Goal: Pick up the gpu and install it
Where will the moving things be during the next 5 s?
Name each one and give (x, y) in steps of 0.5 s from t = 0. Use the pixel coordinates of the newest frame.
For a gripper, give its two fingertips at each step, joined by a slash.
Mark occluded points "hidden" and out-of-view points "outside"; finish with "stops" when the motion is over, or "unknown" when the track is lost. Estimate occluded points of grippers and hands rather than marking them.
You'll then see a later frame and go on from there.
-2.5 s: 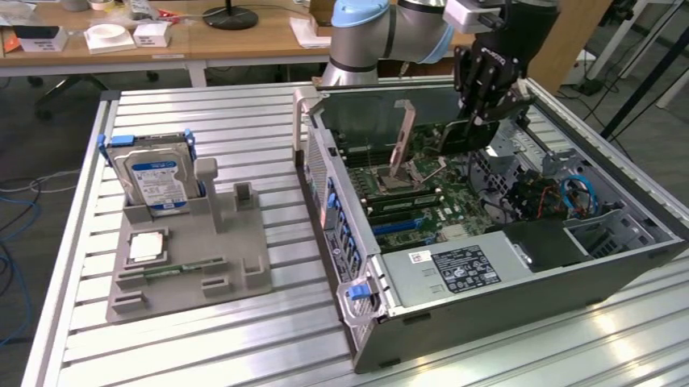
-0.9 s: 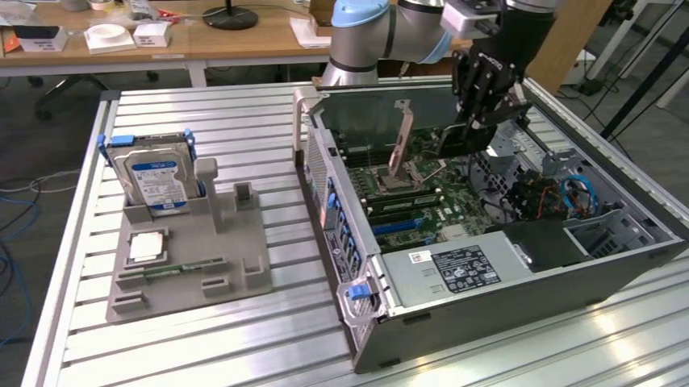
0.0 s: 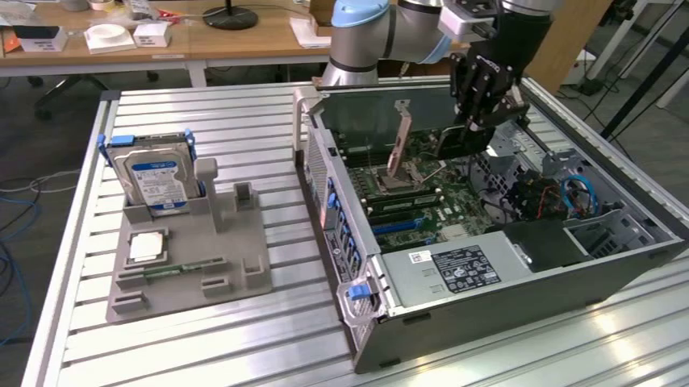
graphics card with metal bracket: (441, 144) (441, 145) (440, 146) (439, 148) (438, 149) (437, 151) (436, 152) stops

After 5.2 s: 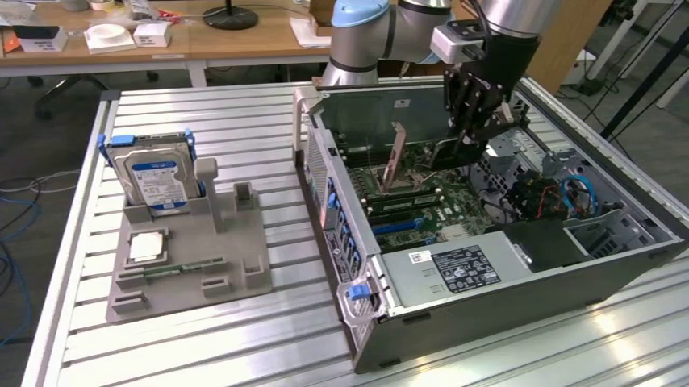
graphics card with metal bracket: (434, 157) (434, 157) (434, 157) (433, 158) (433, 158) (433, 159) (431, 161) (429, 163) (428, 165) (426, 167) (423, 170)
gripper: (453, 146)/(459, 153) (453, 146)/(459, 153) (453, 146)/(459, 153) (453, 146)/(459, 153) (453, 148)/(459, 155) (453, 149)/(458, 156) (452, 150)/(457, 158) (451, 154)/(455, 161) (448, 157)/(453, 164) (444, 160)/(449, 167) (441, 163)/(446, 170)

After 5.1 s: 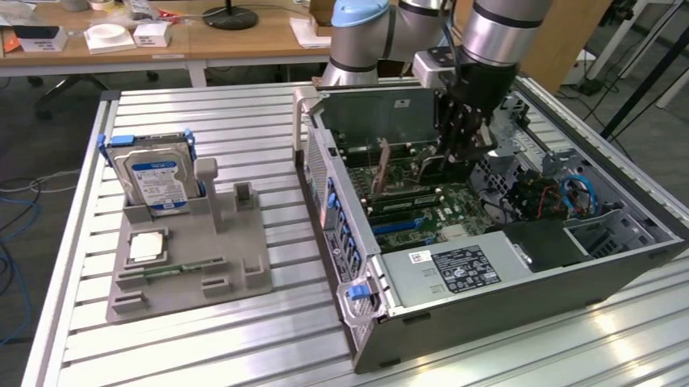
graphics card with metal bracket: (422, 171) (418, 174) (414, 177) (412, 179) (411, 181) (411, 184) (410, 188) (409, 192) (408, 196) (407, 198) (406, 202)
gripper: (440, 163)/(445, 171) (436, 166)/(441, 174) (432, 169)/(437, 176) (430, 171)/(435, 178) (430, 174)/(434, 181) (429, 177)/(433, 185) (428, 181)/(432, 188) (427, 185)/(431, 192) (426, 188)/(430, 196) (425, 191)/(429, 199) (424, 194)/(428, 202)

